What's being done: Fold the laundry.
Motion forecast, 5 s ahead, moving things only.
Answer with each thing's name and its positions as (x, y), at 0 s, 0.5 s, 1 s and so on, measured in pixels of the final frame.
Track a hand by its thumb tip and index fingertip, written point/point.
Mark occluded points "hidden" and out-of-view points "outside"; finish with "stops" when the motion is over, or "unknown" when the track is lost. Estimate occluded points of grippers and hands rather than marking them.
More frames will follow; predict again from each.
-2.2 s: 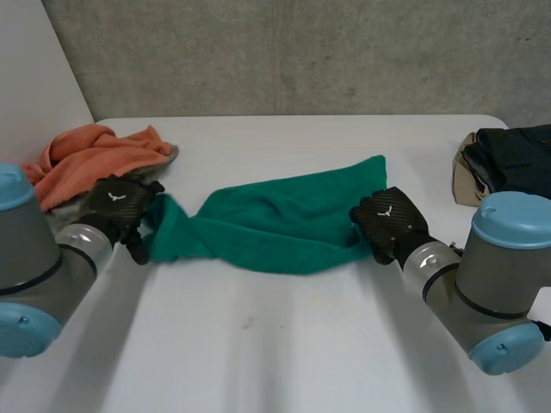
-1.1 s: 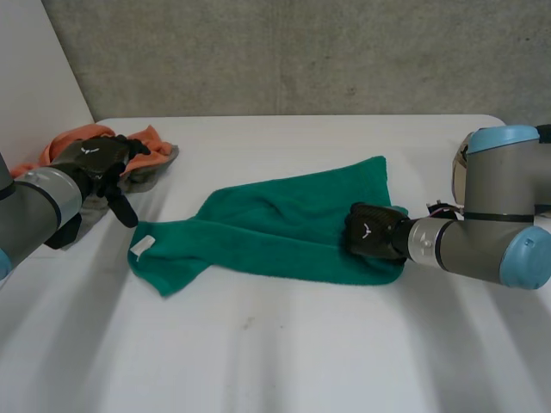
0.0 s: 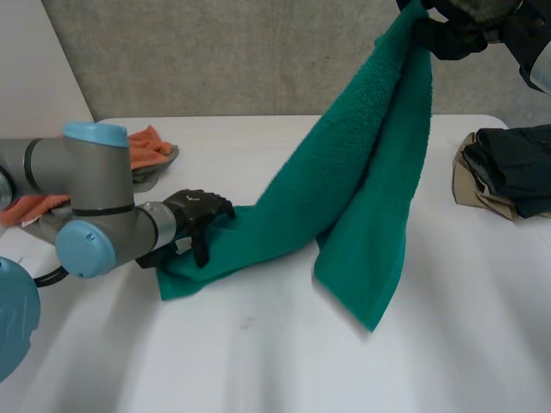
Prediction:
green towel: (331, 194) (313, 135) (285, 127) (261, 183) (254, 213) (248, 209) (256, 194) (277, 167) (272, 165) (251, 193) (249, 201)
left robot hand: (202, 263)/(232, 216) (175, 142)/(189, 111) (142, 121)/(153, 102) (131, 204)/(148, 165) (116, 257)/(142, 206) (109, 268)/(138, 221) (124, 281)/(153, 233) (178, 292)/(202, 239) (201, 258)/(214, 213) (138, 178)/(150, 153) (118, 167)/(129, 149)
right robot hand: (417, 31)/(406, 12) outside (405, 151)/(389, 125) (398, 201)/(374, 162) (409, 248)/(373, 205) (399, 217)/(375, 187) (378, 139)/(367, 113) (345, 46)/(335, 20) (336, 53)/(321, 35) (382, 133)/(357, 111) (405, 186)/(380, 160)

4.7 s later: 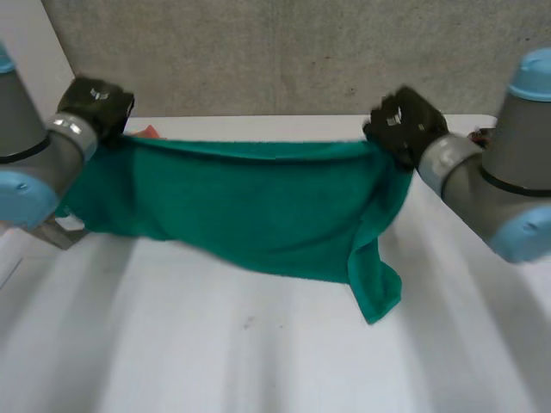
green towel: (243, 205) (253, 198) (263, 192) (263, 191) (263, 193) (262, 192) (260, 191) (276, 197) (302, 205) stops
left robot hand: (114, 146)/(125, 129) (121, 181)/(131, 163) (127, 215)/(138, 196) (125, 220)/(135, 198) (121, 227)/(137, 204) (117, 228)/(141, 198) (115, 214)/(139, 188) (114, 227)/(140, 199) (122, 257)/(150, 222) (140, 248)/(166, 216) (159, 238)/(181, 209)
right robot hand: (401, 165)/(372, 142) (408, 200)/(385, 173) (415, 234)/(398, 203) (421, 234)/(404, 202) (426, 229)/(411, 199) (428, 230)/(411, 201) (427, 231)/(410, 202) (455, 228)/(436, 201) (493, 223)/(472, 200) (483, 227)/(462, 202) (472, 230)/(452, 204)

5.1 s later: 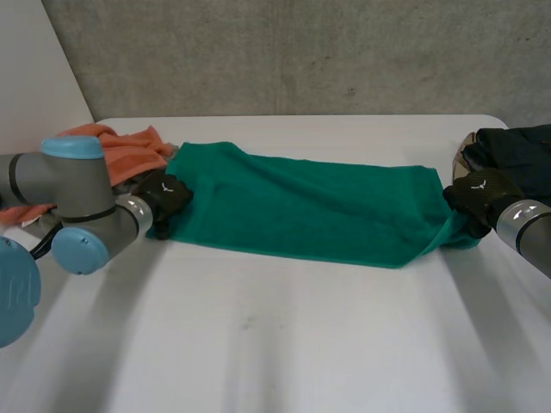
green towel: (306, 208) (307, 207) (325, 224) (317, 212) (317, 209) (315, 213) (308, 227) (300, 241) (300, 234) (299, 119) (295, 149)
left robot hand: (163, 237)/(184, 208) (168, 227)/(188, 208) (101, 320)/(117, 306) (167, 252)/(194, 211) (189, 253)/(211, 215) (184, 254)/(204, 224) (150, 275)/(175, 251) (115, 297)/(145, 278) (110, 240)/(135, 225) (94, 90)/(111, 78) (96, 161)/(114, 148)
right robot hand: (470, 231)/(450, 205) (472, 231)/(450, 204) (508, 282)/(471, 258) (481, 195)/(476, 170) (493, 204)/(494, 181) (490, 210)/(489, 187) (500, 234)/(488, 212) (511, 258)/(487, 237) (498, 205)/(476, 186) (503, 83)/(495, 62) (491, 156)/(478, 135)

